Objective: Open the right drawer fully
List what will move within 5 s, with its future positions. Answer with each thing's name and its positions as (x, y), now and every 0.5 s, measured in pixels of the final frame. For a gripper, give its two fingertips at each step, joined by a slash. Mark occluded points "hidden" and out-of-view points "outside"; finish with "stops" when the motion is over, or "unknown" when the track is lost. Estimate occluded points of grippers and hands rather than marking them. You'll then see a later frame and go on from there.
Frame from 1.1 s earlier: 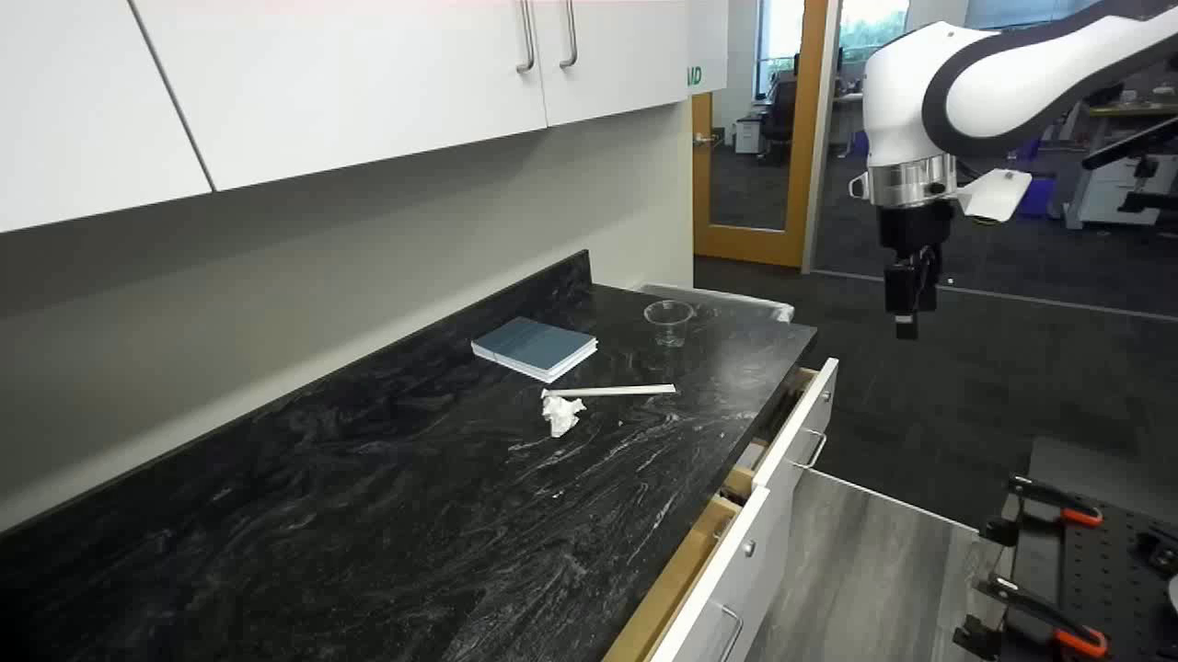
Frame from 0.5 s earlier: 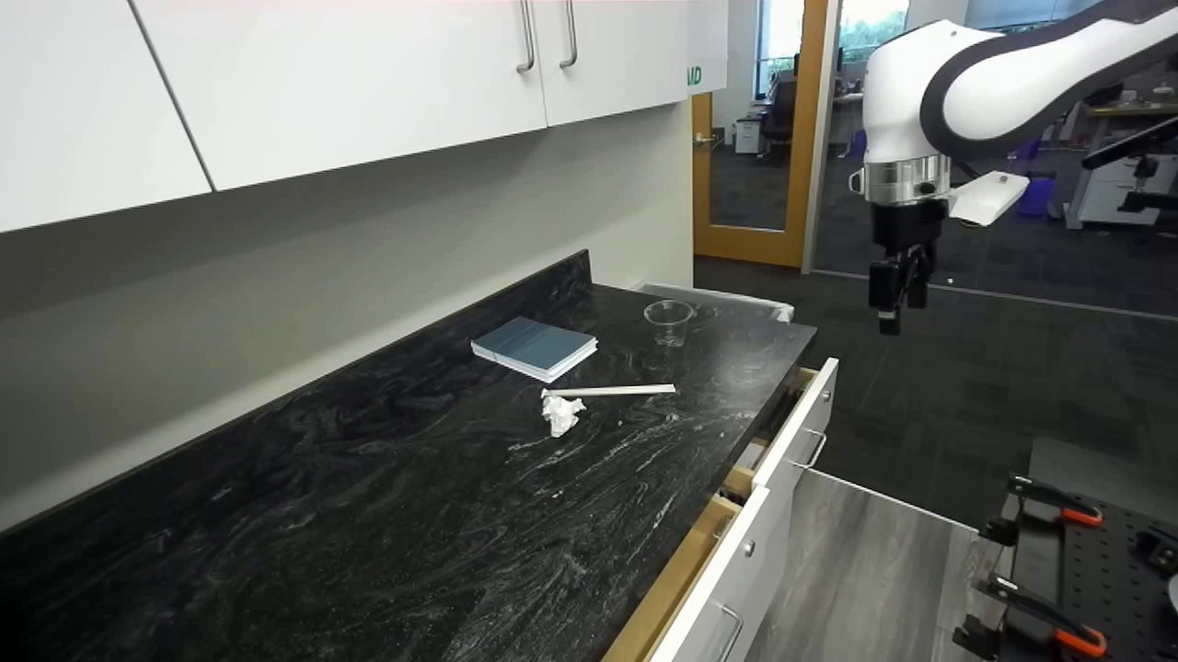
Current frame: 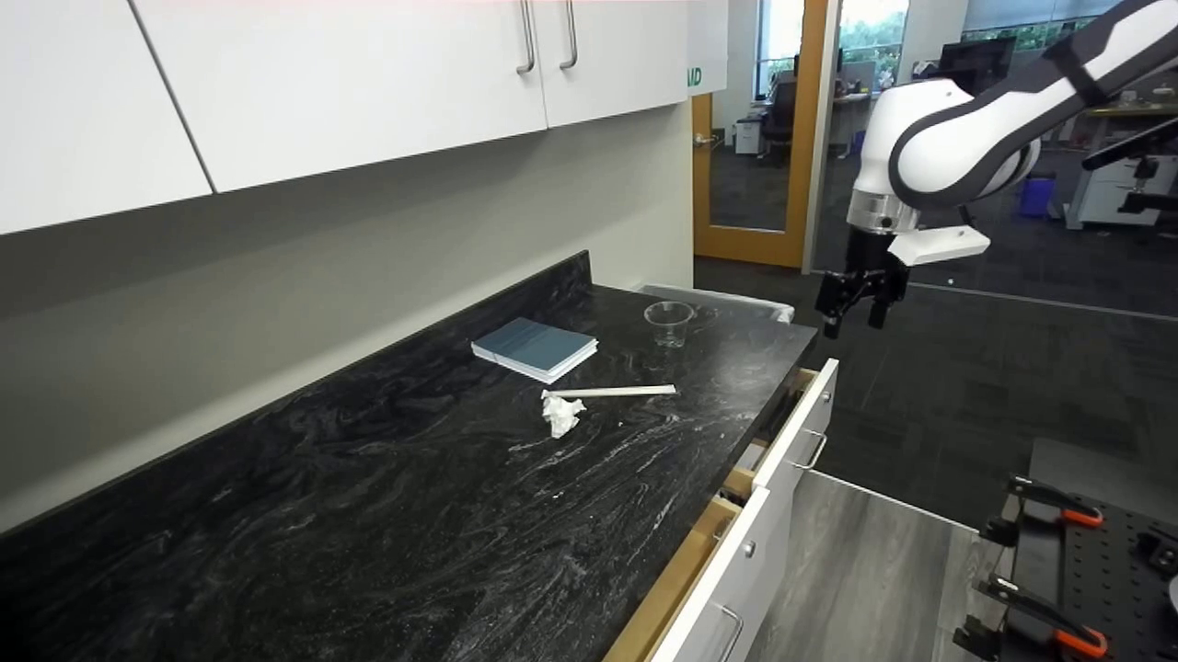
gripper: (871, 325)/(831, 335) (855, 351)/(811, 350) (864, 358)/(817, 348) (871, 360)/(826, 342) (887, 382)/(839, 363) (890, 390)/(841, 367) (880, 398)/(833, 372) (863, 407)/(819, 381) (841, 409)/(810, 391) (842, 412)/(811, 394) (853, 415)/(810, 390)

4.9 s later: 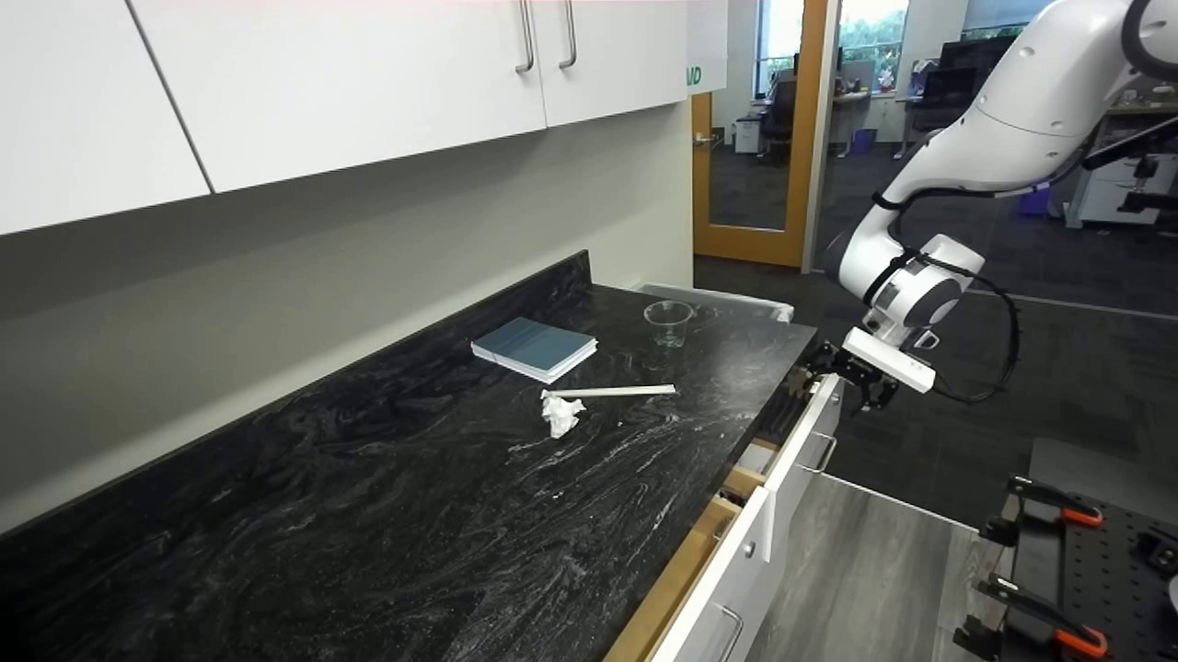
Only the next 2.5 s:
white-fronted wooden drawer with knife block: (747, 432) (750, 433) (775, 446) (827, 470) (851, 482) (853, 482)
gripper: (852, 413)/(810, 389) (844, 419)/(815, 402) (847, 419)/(824, 407) (927, 451)/(898, 438) (965, 465)/(934, 450) (969, 444)/(914, 420)

